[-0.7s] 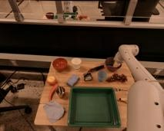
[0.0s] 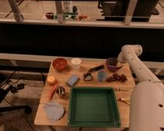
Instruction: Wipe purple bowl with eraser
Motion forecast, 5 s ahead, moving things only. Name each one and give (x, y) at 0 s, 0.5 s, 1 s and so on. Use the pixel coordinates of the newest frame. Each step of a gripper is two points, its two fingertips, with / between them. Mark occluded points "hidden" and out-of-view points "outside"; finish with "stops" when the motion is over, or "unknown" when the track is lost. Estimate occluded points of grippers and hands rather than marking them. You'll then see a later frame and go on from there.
dark eraser: (114, 63) (112, 62) (111, 61) (112, 62) (114, 64) (113, 62) (111, 59) (111, 61) stops
robot's right gripper: (118, 63)/(118, 60) (115, 60)/(115, 57) (113, 60)/(113, 57) (115, 62)/(115, 59) (117, 64)/(118, 61) (121, 63)/(121, 60) (116, 60)/(116, 57) (115, 61)/(115, 58) (117, 62)/(117, 59) (117, 63)/(117, 60) (116, 62)/(116, 59)

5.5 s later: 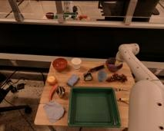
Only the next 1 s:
robot's right gripper: (116, 63)/(116, 57) (116, 66)/(117, 53) (116, 67)/(117, 53)

